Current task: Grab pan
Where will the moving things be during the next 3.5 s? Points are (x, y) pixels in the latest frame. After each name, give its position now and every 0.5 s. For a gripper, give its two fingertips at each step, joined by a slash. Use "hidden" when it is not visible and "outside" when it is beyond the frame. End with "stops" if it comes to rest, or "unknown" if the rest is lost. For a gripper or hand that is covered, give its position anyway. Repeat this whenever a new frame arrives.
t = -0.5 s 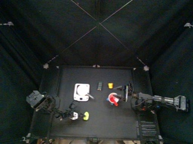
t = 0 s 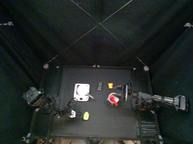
robot's left gripper: (80, 113)/(83, 114) (81, 101)/(83, 104) (77, 88)/(79, 91) (75, 81)/(77, 86) (71, 79)/(74, 85) stops
robot's right gripper: (114, 94)/(114, 88) (109, 91)/(110, 86) (101, 88)/(103, 84) (94, 88)/(98, 85) (90, 89)/(94, 86) (87, 89)/(91, 86) stops

